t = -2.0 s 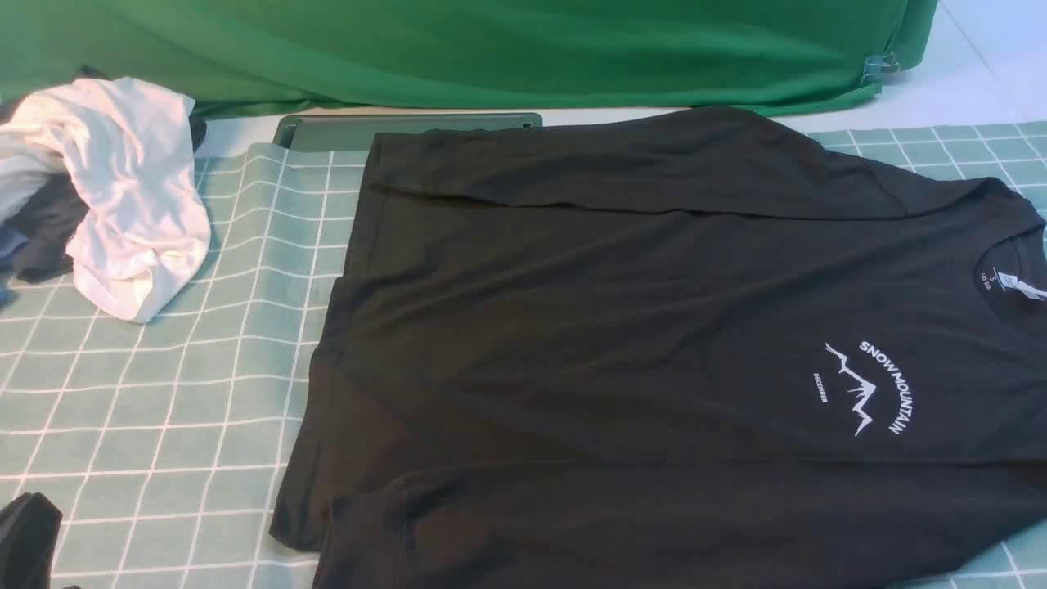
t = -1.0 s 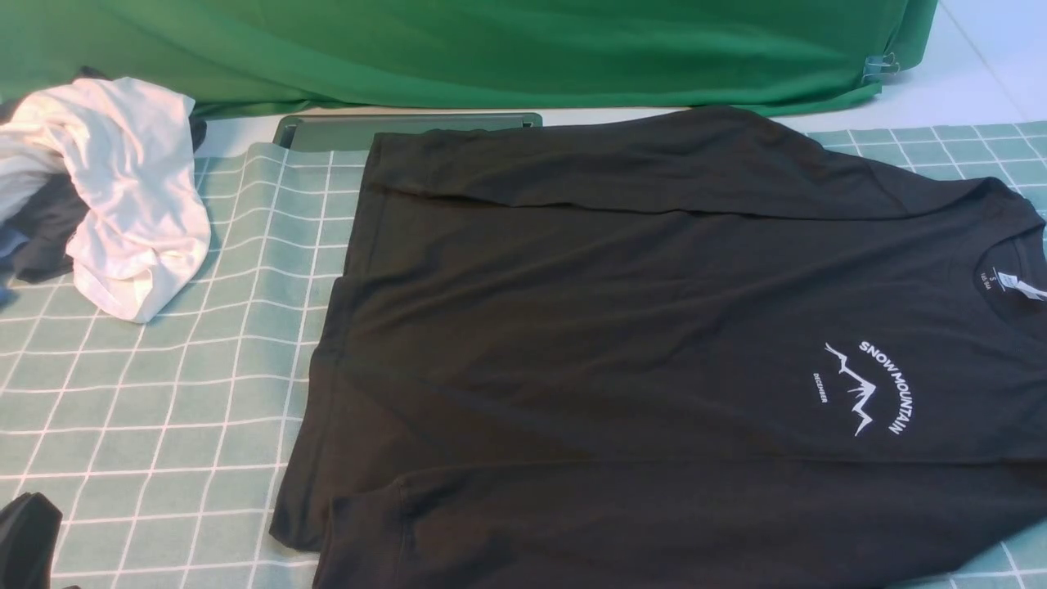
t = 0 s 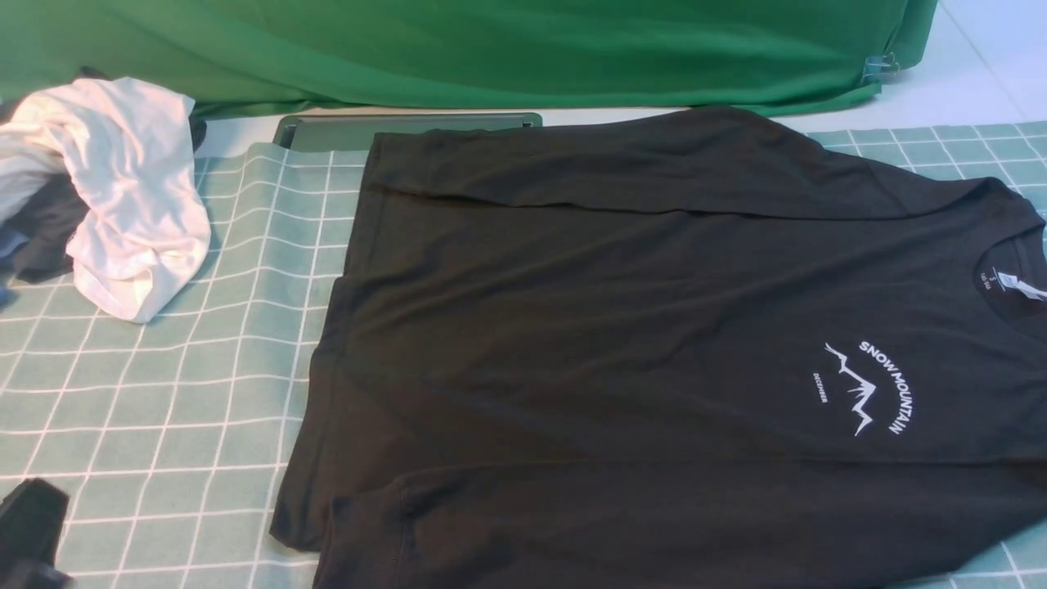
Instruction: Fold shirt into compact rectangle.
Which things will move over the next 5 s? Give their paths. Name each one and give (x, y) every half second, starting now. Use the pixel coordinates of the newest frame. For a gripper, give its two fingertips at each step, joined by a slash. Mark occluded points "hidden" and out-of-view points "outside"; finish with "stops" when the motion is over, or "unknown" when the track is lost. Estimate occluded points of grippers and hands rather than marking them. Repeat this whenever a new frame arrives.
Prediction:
black long-sleeve shirt: (663, 363) (663, 363) (663, 363) (663, 363) (663, 363) (663, 363) (663, 363) (663, 360) (663, 352) (658, 332) (658, 332)
robot's left gripper: (38, 503)/(41, 501) (78, 479)/(77, 477) (61, 397)/(61, 395) (267, 550)/(269, 549) (331, 535)/(338, 533) (309, 515)/(367, 514) (344, 501)/(396, 497) (370, 511)/(372, 511) (392, 328)/(395, 328) (366, 267)/(368, 266) (353, 240)/(374, 235)
robot's right gripper: outside outside outside outside (987, 369)/(999, 366) (952, 380)/(970, 375) (950, 380)/(971, 374) stops

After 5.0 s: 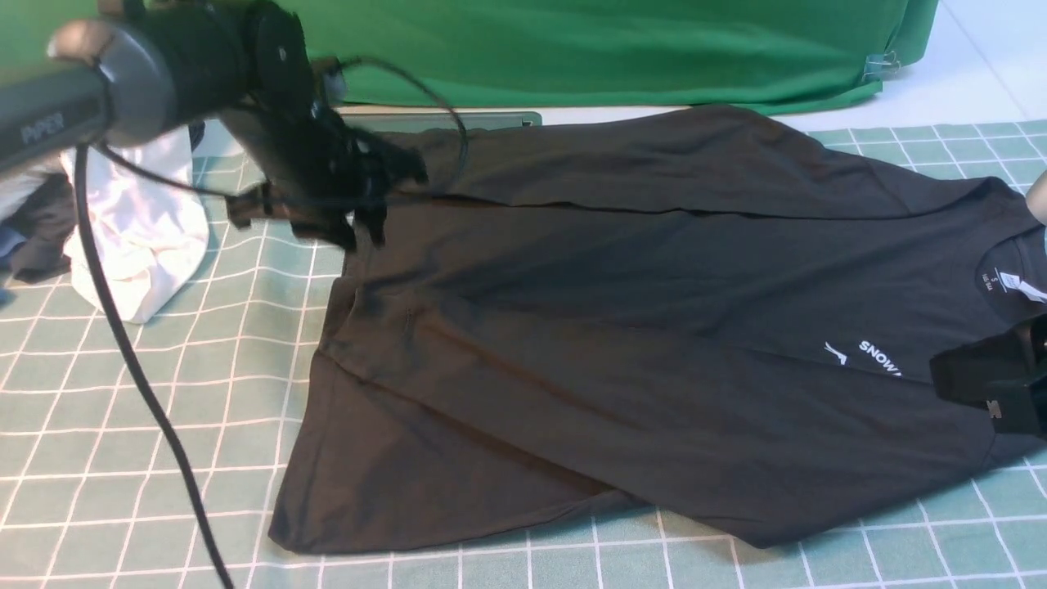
robot's left gripper: (353, 240)/(374, 235) (368, 202)/(402, 173) (384, 191)/(414, 163) (389, 171)/(401, 160) (401, 93)/(402, 91) (385, 147)/(387, 146) (345, 293)/(348, 292) (300, 276)/(355, 263) (244, 551)/(315, 532) (264, 552)/(332, 530) (320, 515)/(324, 514)
robot's right gripper: (944, 377)/(976, 367) (943, 372)/(976, 362) (943, 369)/(975, 360) (942, 365)/(975, 356) (948, 367)/(971, 361) (965, 365)/(969, 364) stops

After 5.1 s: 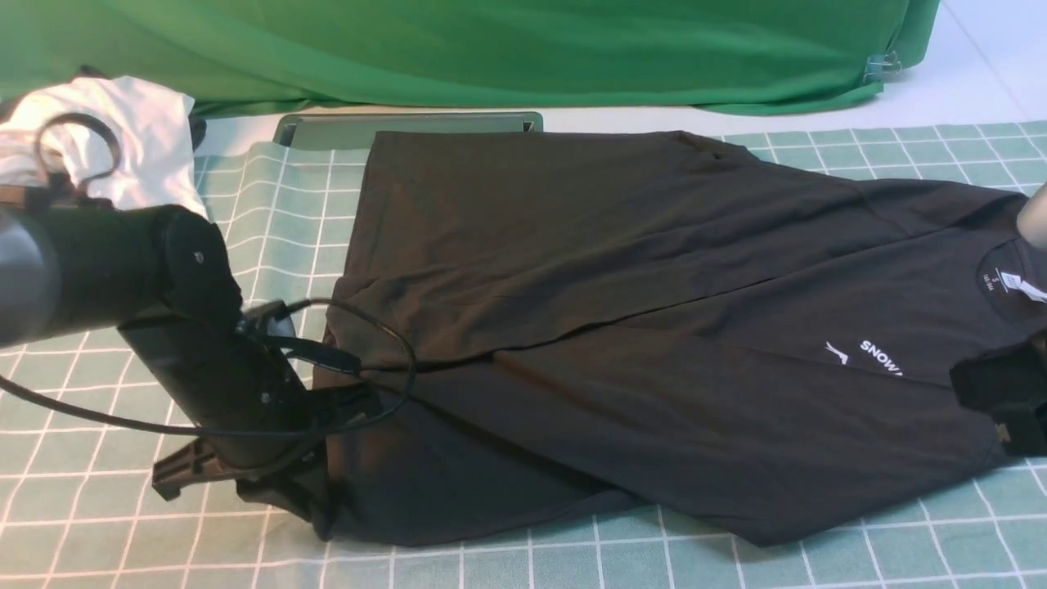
black long-sleeve shirt: (656, 337) (656, 332) (656, 330) (655, 329) (654, 332) (663, 383) (666, 409) (666, 411) (668, 369) (670, 328) (674, 293)
robot's left gripper: (322, 509)/(325, 508) (278, 476)/(282, 475) (281, 463)/(284, 462) (282, 463)/(285, 462) (275, 476)/(279, 475) (262, 543)/(265, 542) outside (241, 557)/(244, 556) (277, 407)/(280, 406) (316, 295)/(319, 294) (354, 219)/(356, 218)
robot's right gripper: (967, 381)/(976, 378) (799, 544)/(842, 502) (779, 582)/(825, 518) (780, 536)/(816, 478) (833, 521)/(838, 513) outside outside outside (868, 438)/(876, 431) (815, 298)/(823, 293) (785, 207)/(793, 204)

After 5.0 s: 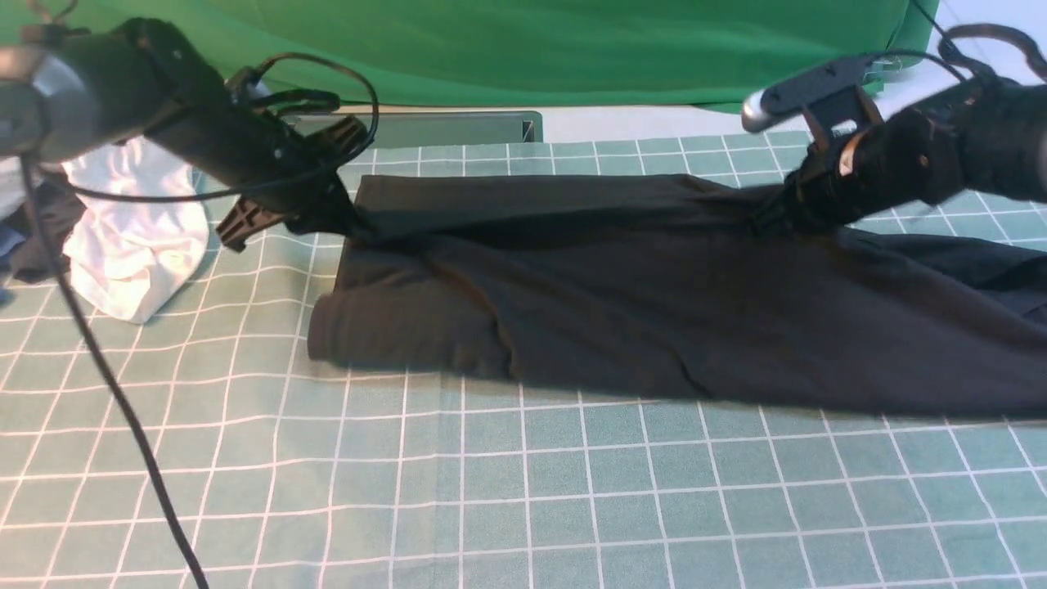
robot's left gripper: (353, 223)/(355, 221) (356, 197)/(359, 194) (334, 155)/(373, 123) (355, 143)/(367, 136) (356, 139)/(358, 138) (320, 226)/(330, 221) (286, 353)/(340, 329) (347, 346)/(385, 326) (341, 323)/(344, 322) stops
robot's right gripper: (788, 211)/(796, 208) (752, 187)/(762, 183) (760, 138)/(789, 127) (752, 206)/(754, 205) (741, 127)/(744, 126) (823, 11)/(826, 11) (925, 197)/(928, 196) (949, 246)/(952, 246) outside outside (994, 315)/(1045, 313)

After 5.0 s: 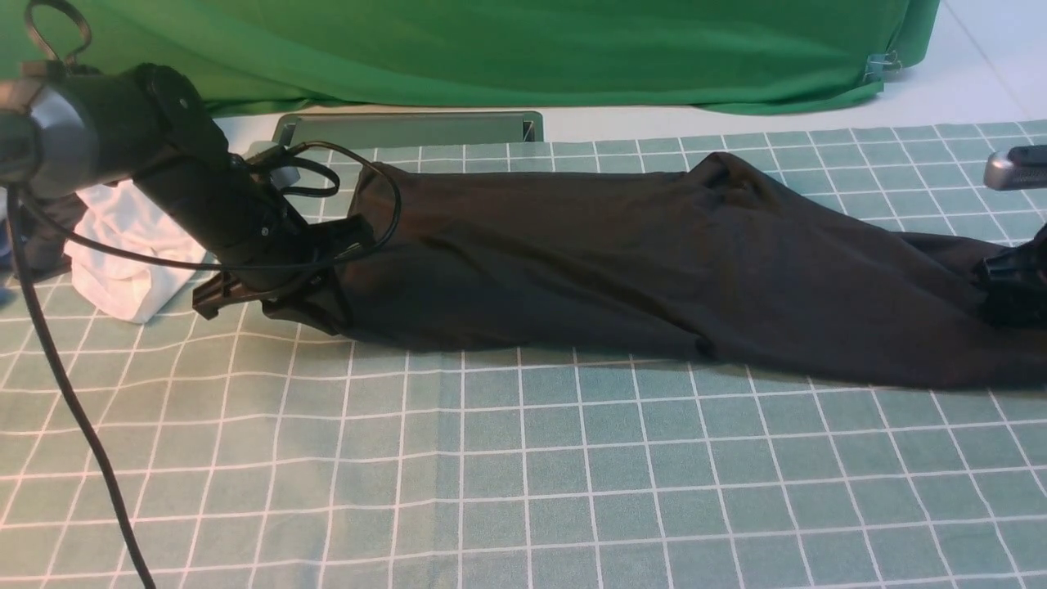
robot's right gripper: (993, 317)/(1043, 315) (1018, 322)/(1036, 320) (1037, 268)/(1040, 267) (1022, 312)/(1045, 309) (1005, 325)/(1043, 316) (1012, 296)/(1018, 295) (1036, 228)/(1041, 226) (1043, 199)/outside outside (1010, 333)/outside (1005, 329)/(1045, 330)

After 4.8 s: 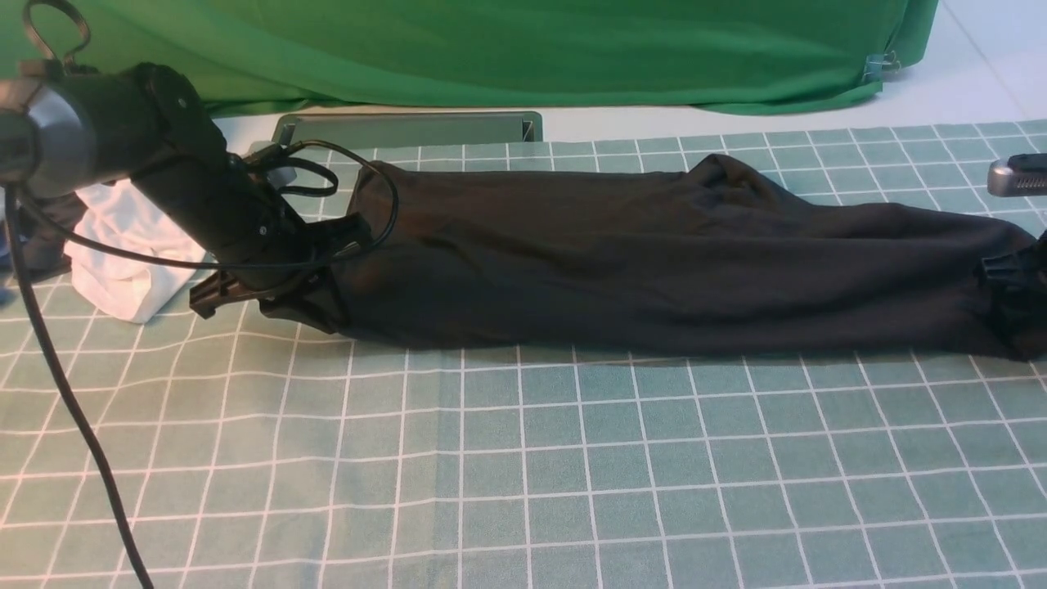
black long-sleeve shirt: (677, 267) (676, 267) (649, 371) (630, 444) (625, 460) (663, 465) (675, 466) (665, 460) (595, 465) (576, 465) (575, 464)
robot's left gripper: (336, 322)/(338, 321) (329, 314)/(331, 313) (291, 383)/(294, 382) (240, 565)/(242, 564) (235, 569)/(241, 566) outside/(328, 561) (247, 402)/(319, 375) (152, 224)/(156, 222) (122, 221)/(124, 219) stops
robot's right gripper: (999, 330)/outside (1038, 336)/(1043, 336) outside outside outside outside outside (996, 327)/(1003, 328) (516, 378)/(521, 378) (369, 487)/(433, 469) (691, 379)/(730, 360)

